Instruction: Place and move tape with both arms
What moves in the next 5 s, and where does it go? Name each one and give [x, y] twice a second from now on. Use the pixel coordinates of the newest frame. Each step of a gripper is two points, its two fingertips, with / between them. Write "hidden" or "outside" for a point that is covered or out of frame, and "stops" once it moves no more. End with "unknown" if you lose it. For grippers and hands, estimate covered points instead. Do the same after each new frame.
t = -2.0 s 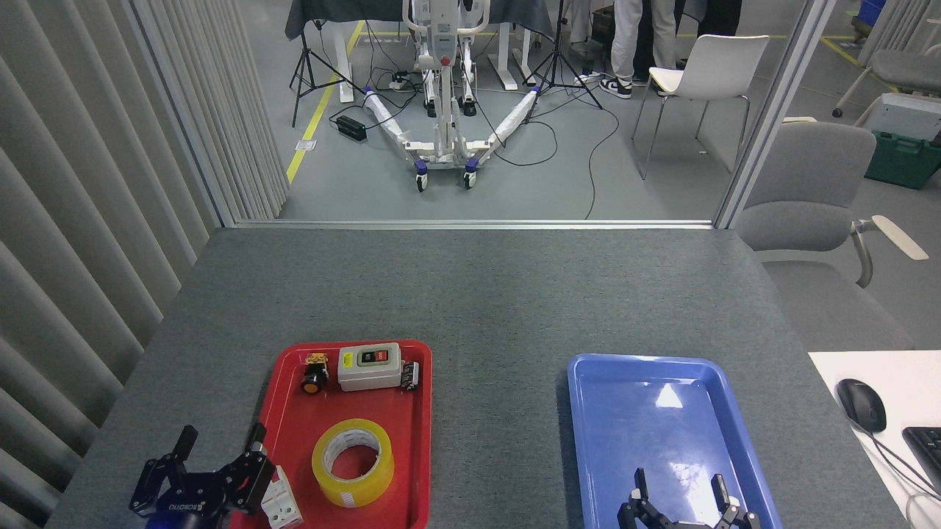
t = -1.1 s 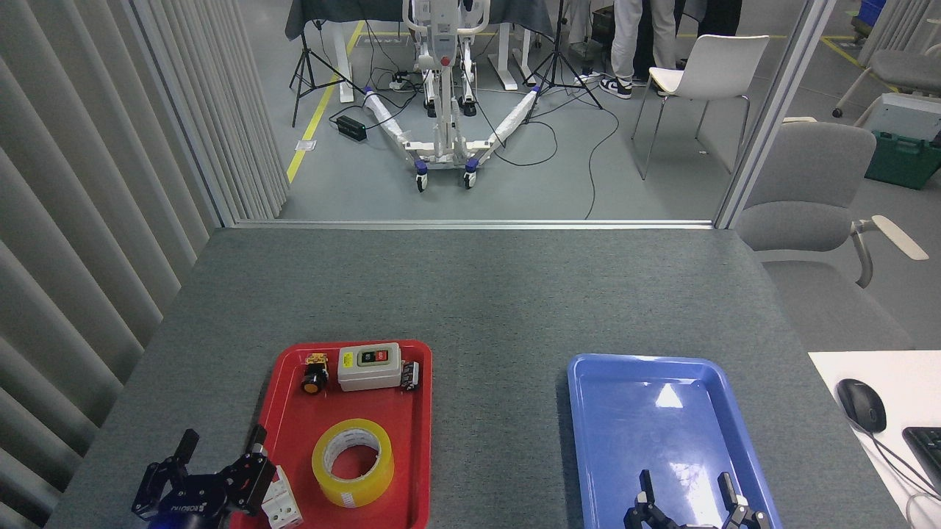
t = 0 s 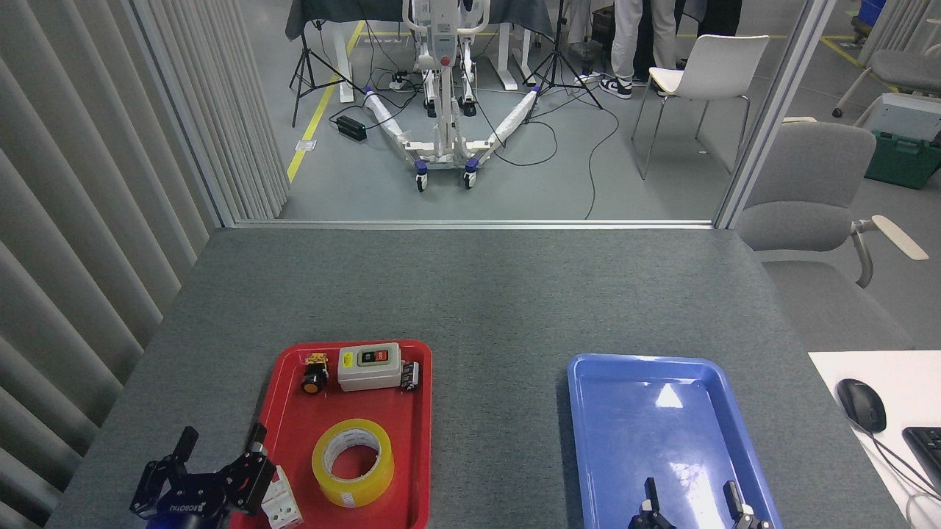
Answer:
yellow tape roll: [353, 463] [353, 463] [353, 463] [353, 463] [353, 463] [353, 463] [354, 464] [360, 466] [425, 384] [530, 416] [548, 440]
robot's left gripper: [195, 425]/[257, 422] [198, 422]/[259, 419] [216, 388]/[274, 392] [255, 375]/[305, 390] [305, 386]/[347, 410] [312, 412]/[352, 438] [312, 440]/[335, 456] [343, 449]/[343, 449] [413, 364]/[413, 364] [516, 394]/[516, 394] [529, 416]/[529, 416]
robot's right gripper: [725, 480]/[652, 478] [722, 481]/[649, 479] [719, 481]/[647, 480] [717, 478]/[645, 476] [717, 475]/[645, 474] [710, 467]/[640, 468] [709, 467]/[639, 469] [709, 466]/[640, 469] [707, 465]/[638, 469] [641, 470]/[585, 505] [614, 464]/[568, 519]

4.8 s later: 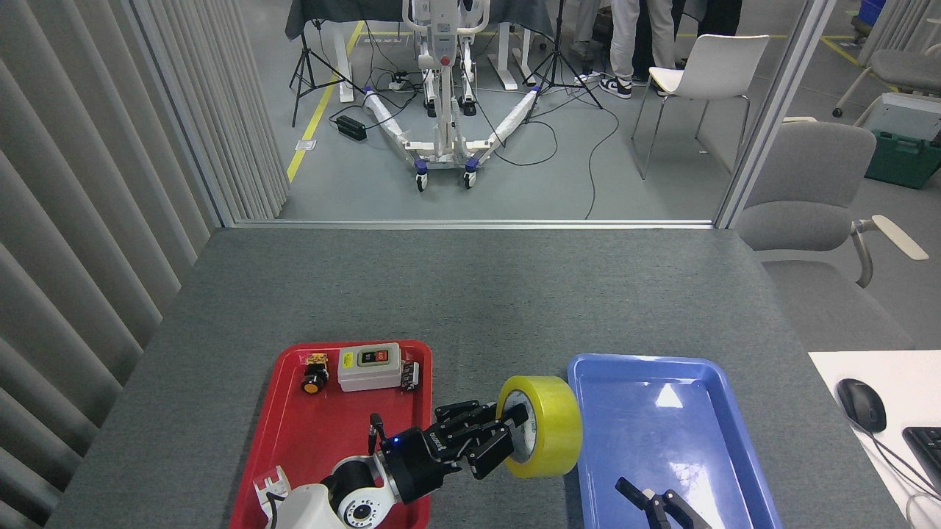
yellow tape roll: [540, 426] [560, 461] [582, 474] [597, 496] [643, 489] [682, 456] [698, 440] [677, 454] stops
robot's left gripper: [524, 403]/[524, 403] [545, 436]/[545, 436] [567, 445]/[567, 445] [546, 432]/[573, 466] [418, 363]/[446, 377] [251, 393]/[308, 395] [252, 417]/[312, 416] [256, 421]/[316, 419] [254, 418]/[315, 417] [261, 411]/[322, 413] [261, 410]/[322, 412]
robot's right gripper: [615, 483]/outside [601, 453]/[555, 509] [567, 479]/outside [557, 507]/[546, 525] [599, 501]/[594, 508] [688, 433]/[678, 437] [658, 441]/[642, 444] [659, 455]/[621, 457] [668, 435]/[619, 439] [734, 407]/[673, 408] [742, 453]/[673, 450]

